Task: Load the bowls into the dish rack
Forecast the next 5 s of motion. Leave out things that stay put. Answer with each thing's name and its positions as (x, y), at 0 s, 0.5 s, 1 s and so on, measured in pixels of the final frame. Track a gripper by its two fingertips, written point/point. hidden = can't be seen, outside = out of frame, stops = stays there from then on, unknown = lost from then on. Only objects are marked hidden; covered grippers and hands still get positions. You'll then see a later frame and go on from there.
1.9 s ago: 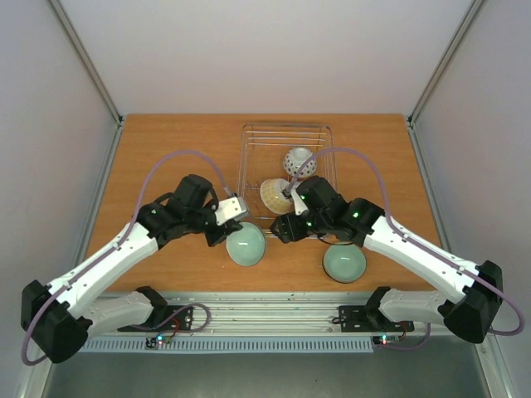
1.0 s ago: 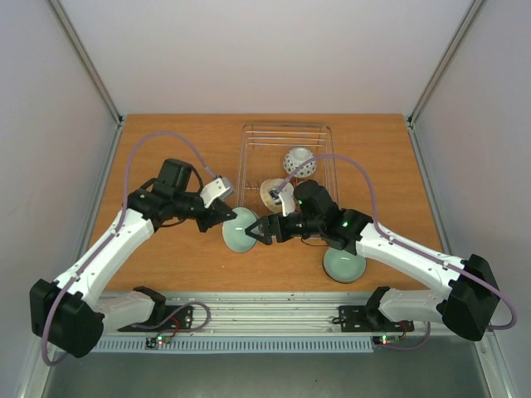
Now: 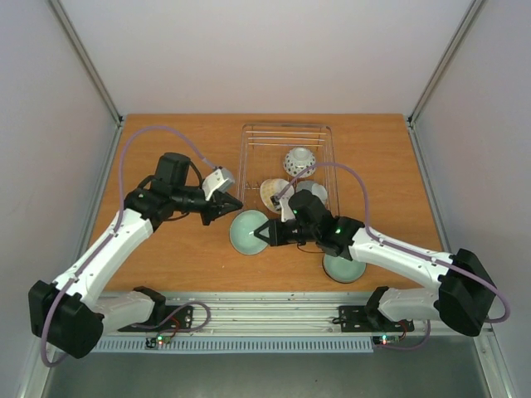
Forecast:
pale green bowl: (250, 232) (246, 231) (246, 235) (251, 235) (251, 237) (249, 235) (244, 237) (238, 241) (237, 238) stops
robot's left gripper: (243, 204)/(243, 204) (237, 200)/(240, 206) (230, 196)/(235, 204) (231, 202)/(235, 210) (242, 220)/(246, 229) (245, 217)/(246, 218) (245, 232)/(245, 233) (238, 225)/(239, 225) (238, 222)/(238, 223) (237, 220)/(237, 221) (236, 212)/(239, 222)
robot's right gripper: (250, 229)/(251, 228) (247, 228)/(248, 227) (248, 234)/(250, 233) (254, 230)/(255, 229) (254, 232)/(255, 231) (254, 229)/(256, 227) (247, 227)/(262, 210) (245, 240)/(260, 220) (243, 245)/(253, 227) (241, 245)/(246, 232) (241, 245)/(248, 231)

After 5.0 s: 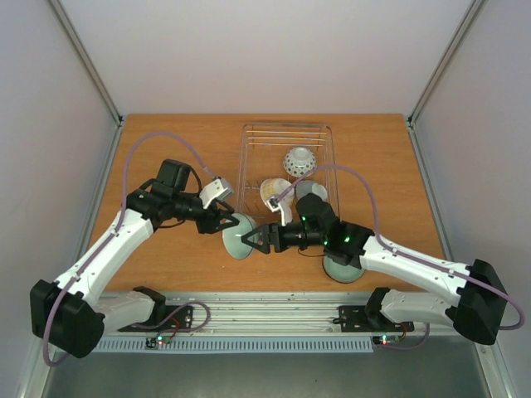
pale green bowl: (240, 236) (260, 182) hidden hidden hidden hidden hidden (272, 163) stops
robot's left gripper: (235, 210)/(239, 221) (222, 194)/(231, 206) (221, 197)/(230, 209) (222, 199)/(231, 211) (223, 200)/(231, 212) (223, 202)/(232, 213) (223, 203)/(232, 214) (224, 203)/(232, 214) (225, 205)/(233, 216) (237, 213)/(243, 224) (237, 213)/(243, 225)
robot's right gripper: (241, 242)/(249, 227) (248, 179)/(265, 163) (252, 151)/(266, 135) (260, 154)/(272, 139) (270, 150)/(280, 135) (274, 152)/(283, 136) (269, 161)/(283, 139) (256, 163)/(272, 140) (256, 160)/(274, 138) (304, 130)/(333, 117) (344, 208)/(365, 207)

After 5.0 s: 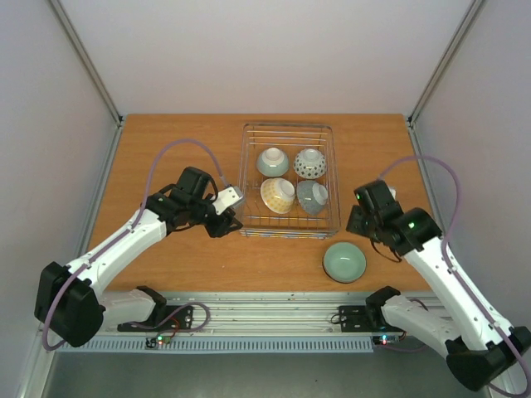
pale green bowl: (344, 262) (344, 262) (344, 257) (341, 255) (339, 247) (301, 227) (269, 222) (248, 217) (244, 217) (237, 217) (235, 216)
robot's left gripper: (237, 214)/(243, 225) (237, 215)/(243, 226) (237, 215)/(243, 226) (237, 215)/(243, 226) (237, 215)/(243, 226) (236, 198)/(245, 213) (234, 201)/(243, 214) (235, 203)/(242, 214) (236, 205)/(237, 206) (230, 208)/(230, 208) (228, 206)/(229, 207)
robot's right gripper: (345, 212)/(365, 211) (350, 252)/(362, 253) (352, 254)/(355, 255) (355, 254)/(357, 254) (349, 247)/(351, 246) (311, 224)/(312, 224) (270, 204)/(272, 203) (256, 204)/(257, 203) (251, 206)/(257, 201) (246, 202)/(267, 185) (234, 216)/(248, 199)

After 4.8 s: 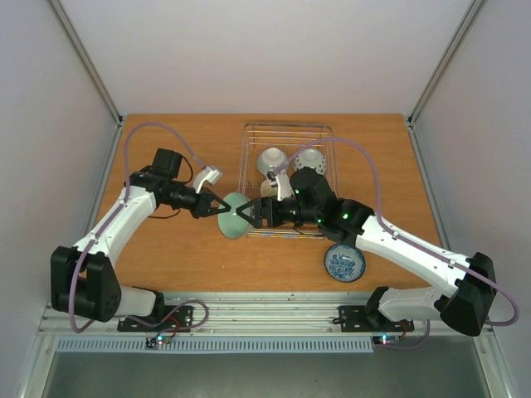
pale green bowl: (235, 216) (234, 216) (234, 218) (233, 218) (234, 215) (248, 196) (262, 172) (265, 158) (261, 157) stops
robot's left gripper: (229, 206)/(230, 206) (228, 206)/(228, 206) (229, 208)/(229, 208) (228, 209)/(229, 209) (226, 207)/(227, 207) (225, 199)/(229, 209) (222, 199)/(228, 209) stops
robot's right gripper: (235, 214)/(251, 196) (239, 223)/(252, 206) (238, 224)/(252, 207) (233, 224)/(244, 208) (232, 222)/(242, 210) (240, 218)/(254, 204) (244, 167)/(263, 154) (247, 145)/(265, 130) (246, 157)/(260, 141) (248, 159)/(261, 142) (253, 160)/(265, 143)

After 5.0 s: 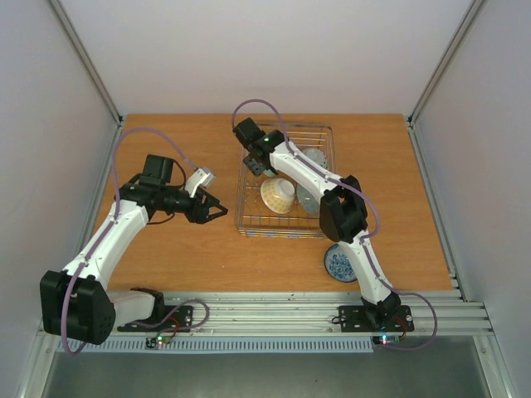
robot's right gripper: (253, 160)/(264, 143) (253, 161)/(264, 143) (249, 165)/(261, 145) (246, 172)/(261, 149) (242, 172)/(258, 148) (243, 165)/(261, 143) (257, 151)/(278, 141) (252, 152)/(271, 145) (252, 158)/(268, 152) (252, 155)/(266, 150) (254, 153)/(265, 149)

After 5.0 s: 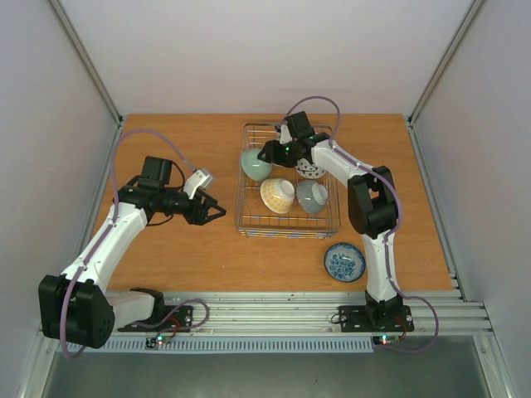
robot's right gripper: (254, 153)/(265, 149) (255, 153)/(266, 149) (259, 152)/(270, 147) (253, 155)/(265, 148) (249, 156)/(261, 147) (250, 162)/(261, 152) (252, 164)/(263, 154) (250, 166)/(264, 153) (257, 166)/(277, 147) (302, 182)/(328, 171) (340, 241)/(363, 243)

